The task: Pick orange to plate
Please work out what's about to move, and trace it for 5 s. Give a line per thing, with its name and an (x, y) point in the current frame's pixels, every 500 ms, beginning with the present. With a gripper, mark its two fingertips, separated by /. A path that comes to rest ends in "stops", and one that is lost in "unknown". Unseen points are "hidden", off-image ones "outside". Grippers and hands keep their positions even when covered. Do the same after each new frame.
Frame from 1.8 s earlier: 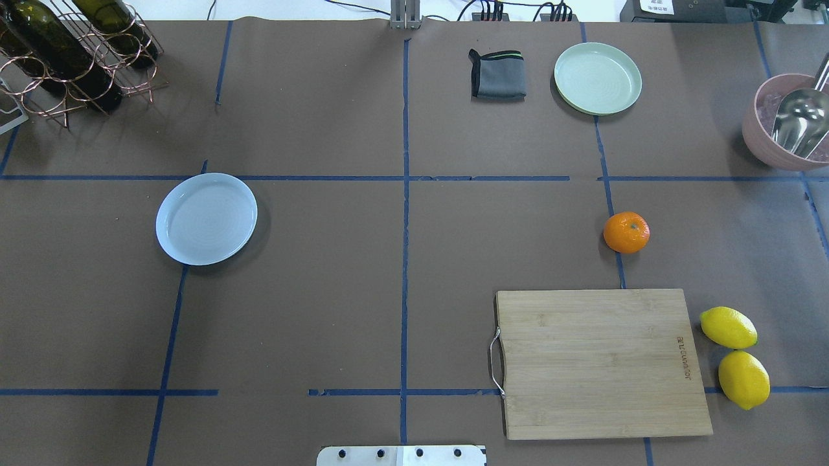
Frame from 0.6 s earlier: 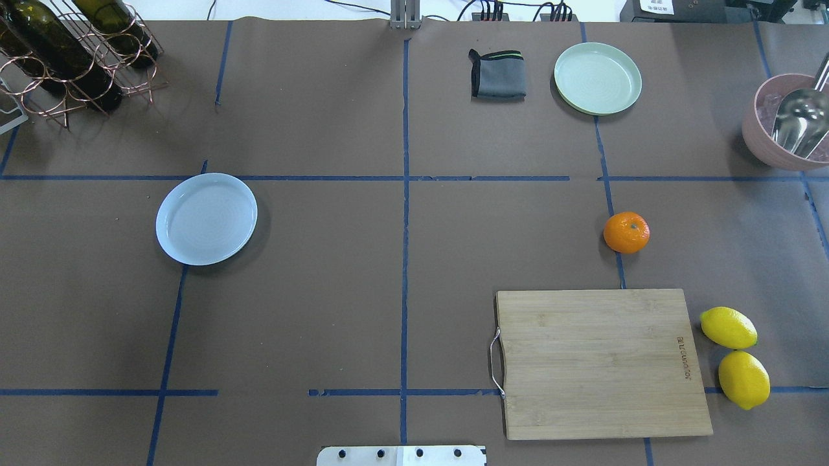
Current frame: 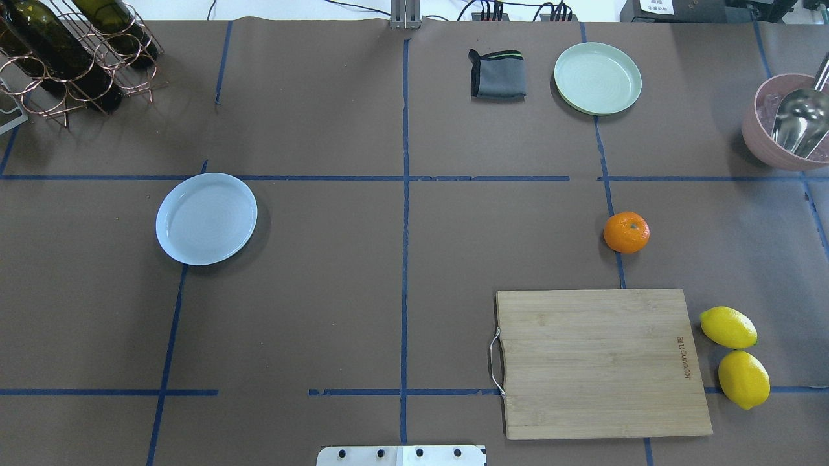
light blue plate: (207, 219) (207, 219) (207, 219) (207, 219) (216, 221) (225, 223) (251, 216) (331, 207) (397, 224) (417, 240) (417, 241)
robot's left gripper: outside (14, 154)/(50, 177) (112, 209)/(148, 212) (141, 225)/(164, 225) (161, 220)/(176, 220) (175, 217)/(181, 217) (200, 210)/(201, 210) (287, 190)/(288, 190) (363, 223)/(365, 223) (366, 234)/(379, 233) (309, 202)/(354, 210)

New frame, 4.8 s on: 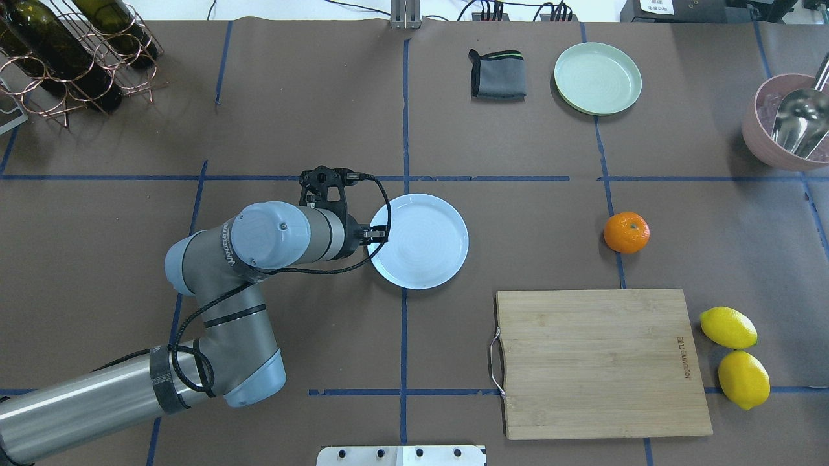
robot's left gripper: (348, 225)/(379, 226) (237, 158)/(284, 174) (34, 94)/(82, 115) outside outside outside outside outside stops
robot's right gripper: outside outside outside outside outside (720, 187)/(769, 177) (628, 201)/(676, 193) (611, 214)/(658, 204) (607, 224)/(654, 214) (605, 235)/(651, 223) (603, 241)/(644, 230)

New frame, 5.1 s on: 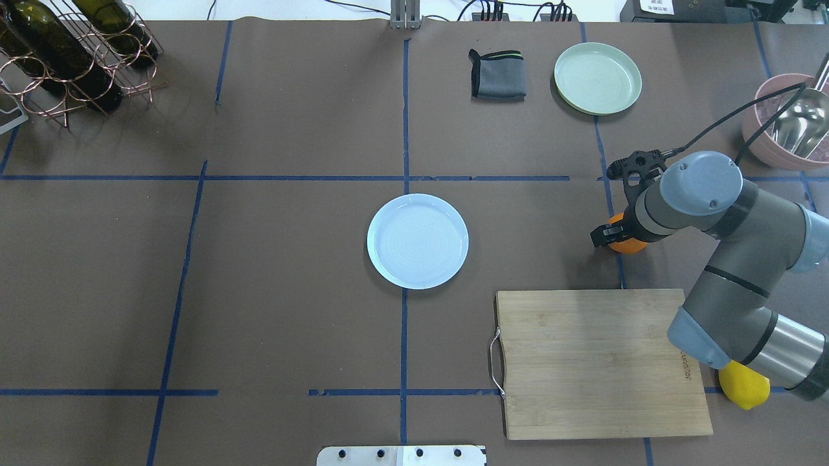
orange: (627, 233) (551, 226) (475, 218) (424, 214) hidden (418, 225) stops
robot's right gripper: (600, 240)/(642, 229) (525, 226)/(564, 220) (433, 211)/(473, 210) (400, 226)/(439, 226) (400, 231)/(442, 230) (397, 211)/(445, 210) (512, 147)/(564, 135) (705, 119)/(752, 94) outside outside outside

